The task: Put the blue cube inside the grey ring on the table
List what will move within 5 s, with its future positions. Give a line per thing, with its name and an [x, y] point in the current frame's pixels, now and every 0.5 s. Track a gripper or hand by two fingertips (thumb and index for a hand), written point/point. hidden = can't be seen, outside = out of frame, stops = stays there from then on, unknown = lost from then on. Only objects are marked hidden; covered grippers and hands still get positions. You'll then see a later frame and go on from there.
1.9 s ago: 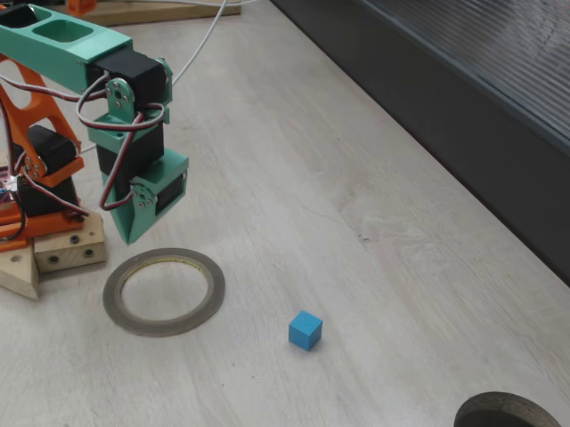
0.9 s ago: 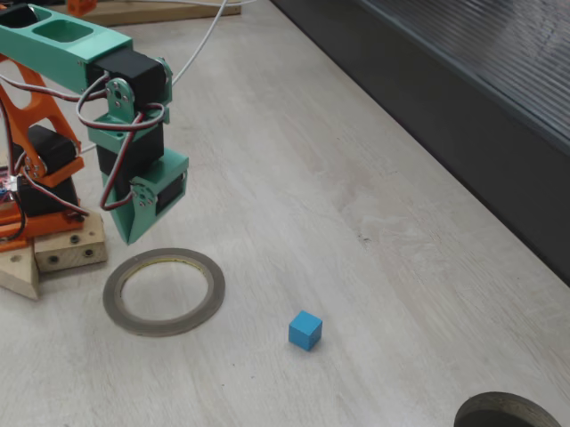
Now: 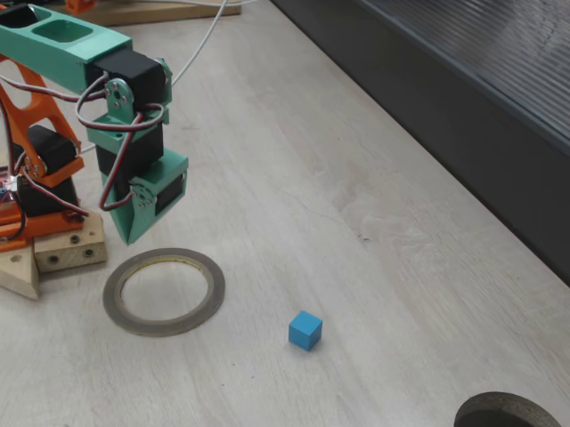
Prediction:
human hand on the right: outside outside outside [127, 2]/[134, 9] [135, 3]/[140, 16] [143, 5]/[147, 25] [144, 10]/[149, 32] [144, 11]/[150, 34] [149, 6]/[155, 28] [151, 4]/[156, 19] [153, 3]/[158, 12]
gripper: [150, 249]/[150, 249] [184, 260]/[184, 260] [226, 284]/[226, 284] [253, 303]/[253, 304] [287, 320]/[287, 320] [300, 335]/[300, 335] [309, 345]/[309, 345] [310, 363]/[310, 363] [306, 372]/[306, 372] [301, 368]/[301, 368] [275, 354]/[275, 354]

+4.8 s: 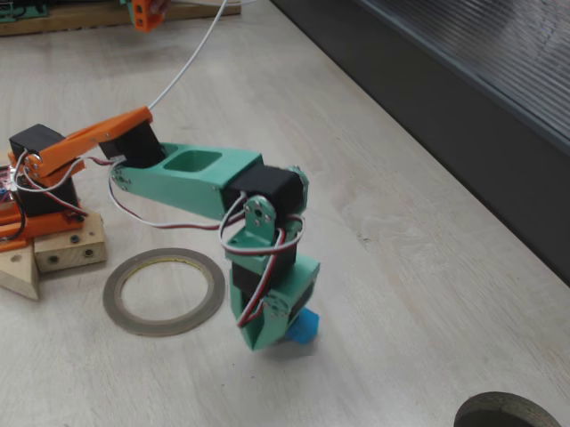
human hand on the left: outside outside outside outside [130, 2]/[141, 8] [124, 0]/[135, 3] [123, 0]/[134, 4] [125, 1]/[136, 8] [132, 4]/[142, 15] [139, 8]/[150, 23] [144, 12]/[154, 29]
human hand on the right: [151, 4]/[156, 12] [155, 2]/[161, 10] [159, 1]/[166, 8] [162, 1]/[171, 9] [162, 1]/[173, 9] [161, 0]/[170, 3] [164, 0]/[173, 3] [166, 1]/[179, 6] [167, 6]/[182, 16] [167, 16]/[184, 26] [167, 23]/[183, 33]
gripper: [276, 354]/[276, 354] [287, 351]/[287, 351] [298, 336]/[298, 336] [298, 335]/[298, 335] [296, 334]/[296, 334] [305, 322]/[305, 322] [306, 321]/[306, 321] [304, 322]/[285, 359] [305, 322]/[286, 360] [300, 330]/[282, 369] [300, 331]/[281, 369]

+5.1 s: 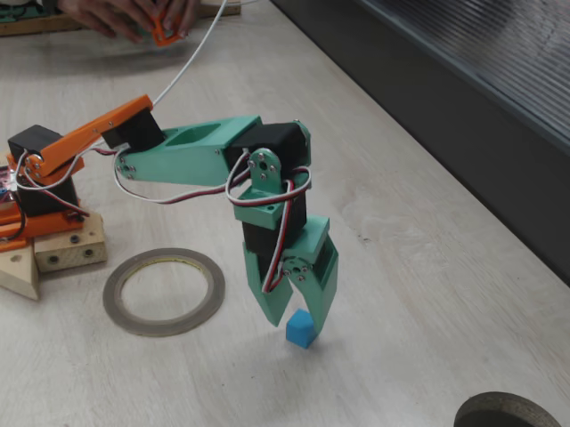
blue cube: [303, 328] [299, 327] [296, 327] [287, 325] [280, 323] [280, 323] [281, 316] [282, 302] [280, 302] [270, 294] [254, 276]
human hand on the left: [144, 13]/[155, 30] [147, 18]/[158, 36] [153, 18]/[167, 35] [151, 18]/[163, 36] [150, 18]/[160, 36] outside outside outside outside outside outside
human hand on the right: [167, 25]/[183, 35] [169, 32]/[183, 41] [168, 24]/[180, 32] [165, 25]/[175, 33] [162, 24]/[171, 32] [159, 15]/[168, 26] [158, 6]/[166, 16] [160, 1]/[167, 6] [159, 0]/[166, 4] outside outside
gripper: [300, 331]/[281, 369] [290, 344]/[271, 381] [288, 344]/[269, 382] [288, 345]/[269, 382] [288, 345]/[283, 356] [287, 344]/[282, 355] [289, 343]/[283, 354] [299, 329]/[293, 341] [298, 329]/[293, 341] [278, 314]/[272, 325] [275, 308]/[269, 319]

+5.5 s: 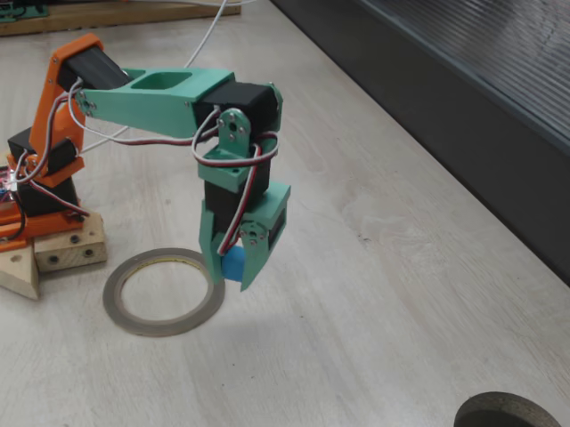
blue cube: [235, 264] [206, 244] [173, 229] [160, 235] [152, 242] [160, 250] [160, 259] [160, 259] [160, 259] [160, 260] [170, 268]
human hand on the right: outside outside outside outside [96, 3]/[104, 12] [97, 9]/[106, 21] [101, 14]/[110, 25] stops
gripper: [241, 287]/[234, 297] [211, 266]/[204, 276] [177, 249]/[169, 259] [153, 244]/[145, 254] [160, 263]/[153, 272] [162, 270]/[154, 279] [169, 281]/[162, 290] [169, 281]/[162, 290] [168, 281]/[161, 290] [168, 281]/[161, 290] [167, 281]/[156, 295]

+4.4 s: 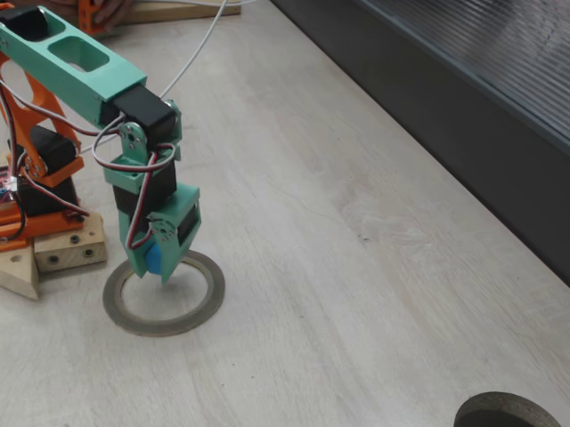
blue cube: [159, 259] [168, 266] [177, 274] [183, 278] [183, 278] [175, 275] [170, 273] stops
human hand on the right: [101, 17]/[110, 27] [102, 16]/[113, 25] [104, 14]/[117, 24] [106, 12]/[120, 22] [109, 10]/[121, 20] [105, 4]/[118, 11] outside outside outside outside outside
gripper: [168, 281]/[161, 290] [168, 281]/[160, 290] [167, 281]/[142, 312] [168, 281]/[142, 312] [168, 281]/[142, 312] [162, 277]/[137, 308] [165, 262]/[139, 294] [140, 245]/[112, 276] [140, 245]/[111, 275] [139, 244]/[129, 255] [139, 243]/[139, 243]

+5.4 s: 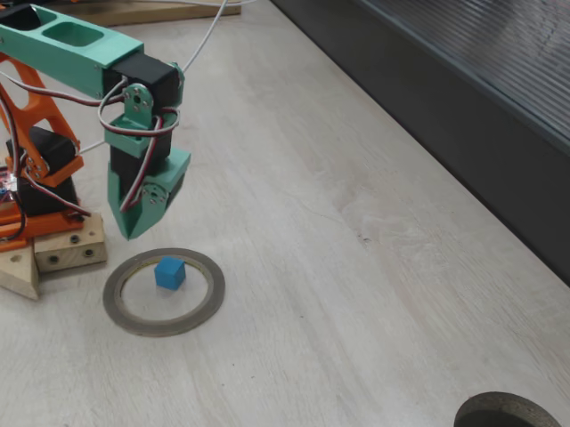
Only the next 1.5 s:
gripper: [145, 237]/[145, 237] [119, 211]/[119, 211] stops

